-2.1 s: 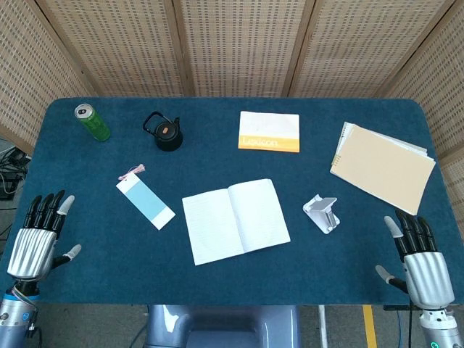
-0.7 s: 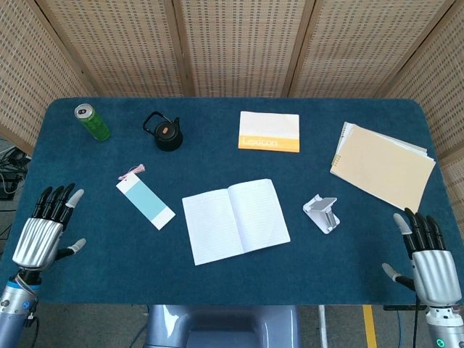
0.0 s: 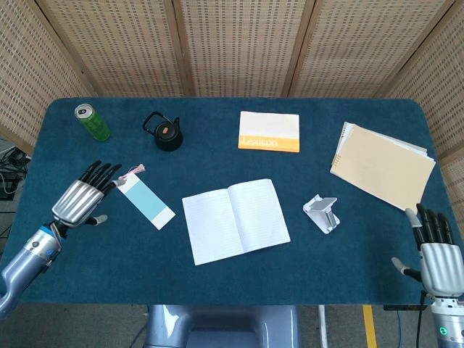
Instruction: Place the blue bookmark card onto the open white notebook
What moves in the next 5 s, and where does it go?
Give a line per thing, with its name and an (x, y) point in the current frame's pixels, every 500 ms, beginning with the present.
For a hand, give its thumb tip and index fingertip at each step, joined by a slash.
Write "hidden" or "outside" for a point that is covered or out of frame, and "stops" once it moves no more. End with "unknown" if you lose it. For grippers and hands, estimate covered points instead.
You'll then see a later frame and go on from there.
blue bookmark card with pink tassel: (145, 201) (145, 201) (145, 201) (145, 201) (145, 201) (145, 201) (145, 202) (150, 202) (168, 203) (193, 211) (210, 218)
left robot hand: (106, 217)/(124, 181) (116, 209)/(136, 181) (128, 210)/(146, 185) (132, 210)/(151, 186) (135, 210)/(155, 187) (136, 210)/(157, 188) (136, 211)/(157, 189) (140, 210)/(161, 189) (158, 211)/(181, 191) (185, 217)/(209, 203) (204, 224)/(228, 214)
right robot hand: (393, 259)/(407, 210) (400, 257)/(417, 207) (405, 255)/(421, 207) (406, 255)/(423, 207) (405, 255)/(423, 207) (405, 255)/(422, 207) (404, 256)/(422, 207) (404, 256)/(421, 207) (406, 255)/(424, 206) (410, 254)/(431, 205) (414, 253)/(438, 204)

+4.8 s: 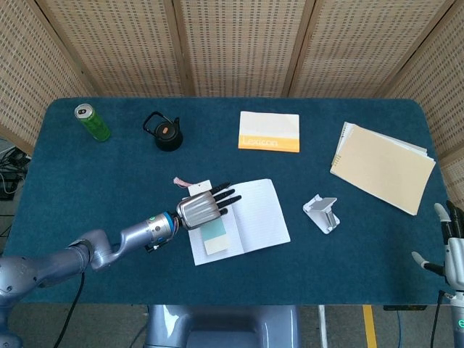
blue bookmark card with pink tassel: (208, 217) (214, 220) (220, 221) (221, 222) (222, 224) (224, 225) (224, 225) (224, 225) (224, 225) (225, 224) (227, 223)
left robot hand: (202, 223)/(225, 212) (207, 225)/(231, 215) (214, 226)/(238, 217) (215, 227)/(239, 218) (216, 228)/(241, 218) (214, 228)/(244, 215) (205, 228)/(240, 216) (191, 228)/(216, 218) (191, 226)/(215, 217) (192, 225)/(216, 215) (195, 225)/(218, 215)

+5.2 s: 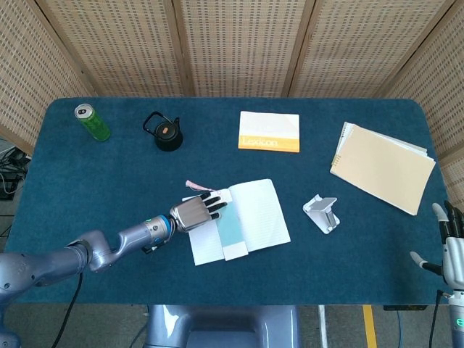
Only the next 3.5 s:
left robot hand: (196, 226)/(220, 216) (194, 225)/(218, 215) (194, 225)/(217, 215) (194, 224)/(217, 213) (194, 224)/(218, 214) (195, 225)/(219, 215) (193, 221)/(228, 198) (138, 234)/(152, 195)
right robot hand: (411, 253)/(434, 204) (411, 252)/(434, 204) (410, 252)/(433, 204) (410, 253)/(432, 204) (410, 253)/(431, 204) (409, 253)/(431, 204) (407, 253)/(430, 204) (397, 255)/(417, 205)

